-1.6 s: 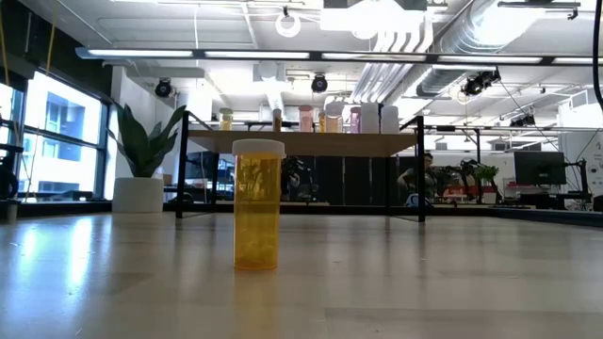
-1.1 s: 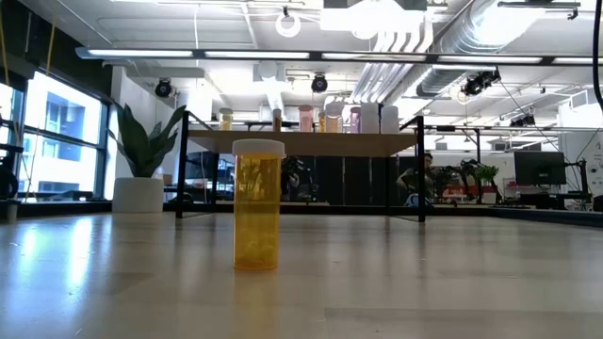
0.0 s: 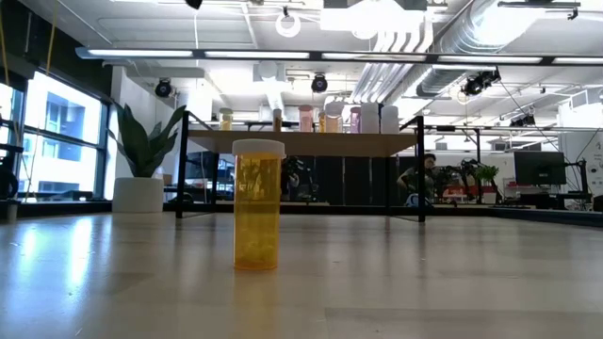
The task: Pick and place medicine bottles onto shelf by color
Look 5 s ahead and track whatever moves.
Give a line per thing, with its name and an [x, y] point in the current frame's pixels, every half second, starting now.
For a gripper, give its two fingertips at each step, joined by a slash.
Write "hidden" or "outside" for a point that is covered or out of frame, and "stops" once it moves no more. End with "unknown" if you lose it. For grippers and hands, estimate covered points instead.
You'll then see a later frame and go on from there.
pale yellow pill bottle: hidden hidden [260, 89] [249, 111] [249, 117] stops
robot's left gripper: outside [261, 40]/[268, 36] [264, 85]/[271, 82] [250, 108]/[258, 108] [249, 116]/[257, 115] [249, 120]/[256, 119] [249, 121]/[257, 120] [247, 119]/[261, 118] [249, 112]/[264, 110] [249, 99]/[264, 96] [245, 54]/[257, 44]

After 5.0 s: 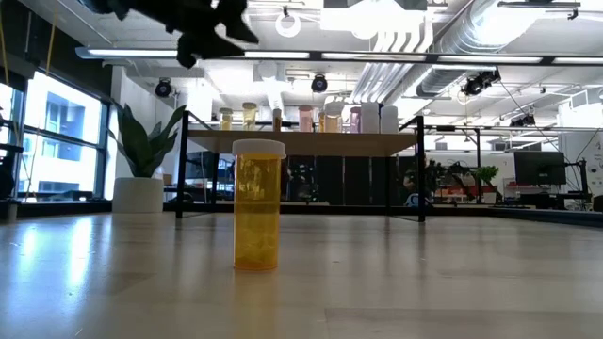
amber pill bottle with white cap: [257, 204] [257, 204] [257, 204] [257, 204] [257, 204] [257, 204] [257, 204] [266, 204] [272, 204] stops
robot's left gripper: [245, 54]/[257, 44] outside [245, 6]/outside [240, 8]/outside [233, 21]/outside [259, 68]/[227, 35] [282, 118]/[253, 87] [266, 166]/[231, 143] [273, 165]/[239, 142] [295, 152]/[265, 128] [297, 152]/[268, 129]
robot's right gripper: outside outside/[364, 10] outside/[343, 14] outside/[336, 5] outside/[346, 16] [333, 0]/[346, 16] [334, 2]/[348, 17] [337, 4]/[350, 20] stops

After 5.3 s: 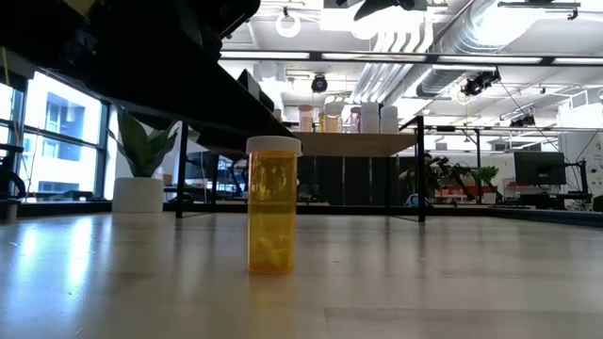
amber pill bottle with white cap: [272, 204] [277, 204] [281, 196] [294, 141] [308, 79] [298, 43] [253, 20] [196, 15] [183, 49] [194, 81] [206, 95]
robot's left gripper: [297, 151]/[268, 129] [334, 195]/[313, 178] [316, 218]/[304, 211] [326, 173]/[316, 155] [348, 99]/[348, 82] [322, 50]/[321, 37] [275, 27]/[273, 19] [214, 12]/[210, 2] [194, 45]/[192, 36] [203, 86]/[206, 82] [217, 100]/[221, 97]

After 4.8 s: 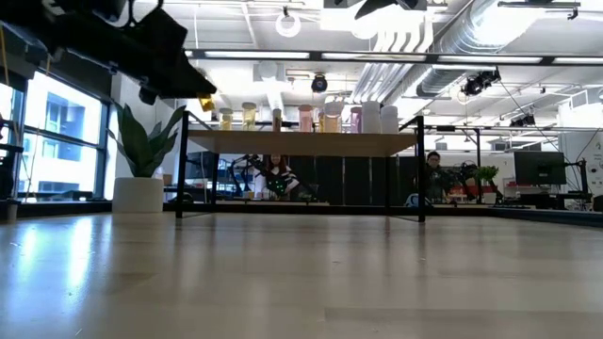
amber pill bottle with white cap: [203, 91] [210, 101] [218, 110] [220, 112] stops
robot's left gripper: [212, 94]/[216, 91] [222, 114]/[226, 112] [225, 114]/[229, 112] [229, 120]/[234, 118] [229, 120]/[235, 117] [225, 113]/[235, 107] [217, 79]/[227, 70] [199, 18]/outside [198, 27]/[193, 4] [179, 43]/[170, 17] [173, 80]/[165, 57]
robot's right gripper: [336, 5]/[353, 20] [337, 8]/[354, 22] [338, 9]/[354, 22] [338, 9]/[354, 22] [339, 11]/[355, 23] [339, 11]/[355, 23] [339, 11]/[355, 23] [339, 10]/[355, 23] outside/[349, 13] outside/[342, 4] outside/[342, 4]

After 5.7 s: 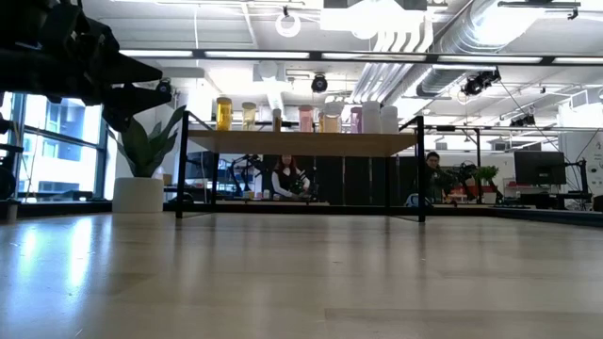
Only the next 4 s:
robot's right gripper: outside outside/[416, 16] [457, 24]/[460, 44] [474, 50]/[464, 73] [477, 80]/[466, 104] [475, 88]/[464, 110] stops

